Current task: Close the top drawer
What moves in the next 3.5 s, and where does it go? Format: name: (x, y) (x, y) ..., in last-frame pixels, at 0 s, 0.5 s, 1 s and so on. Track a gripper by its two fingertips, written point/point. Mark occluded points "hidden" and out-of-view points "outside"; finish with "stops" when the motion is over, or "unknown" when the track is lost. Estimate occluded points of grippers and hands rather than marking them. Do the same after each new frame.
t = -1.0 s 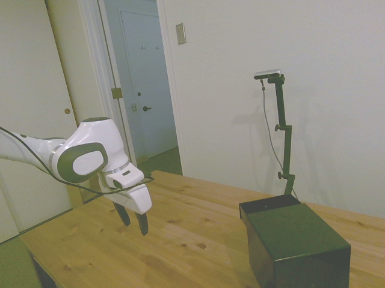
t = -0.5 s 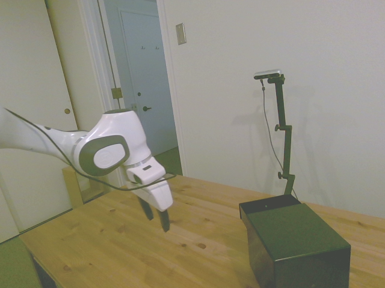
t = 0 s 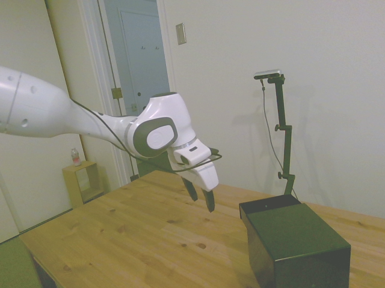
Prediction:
gripper: (211, 209)/(196, 199) (235, 193)/(220, 185) (245, 190)/(233, 180) (246, 192)/(238, 182) (245, 196)/(241, 190) (249, 200)/(248, 200) (247, 204)/(247, 204) (252, 213)/(252, 213)

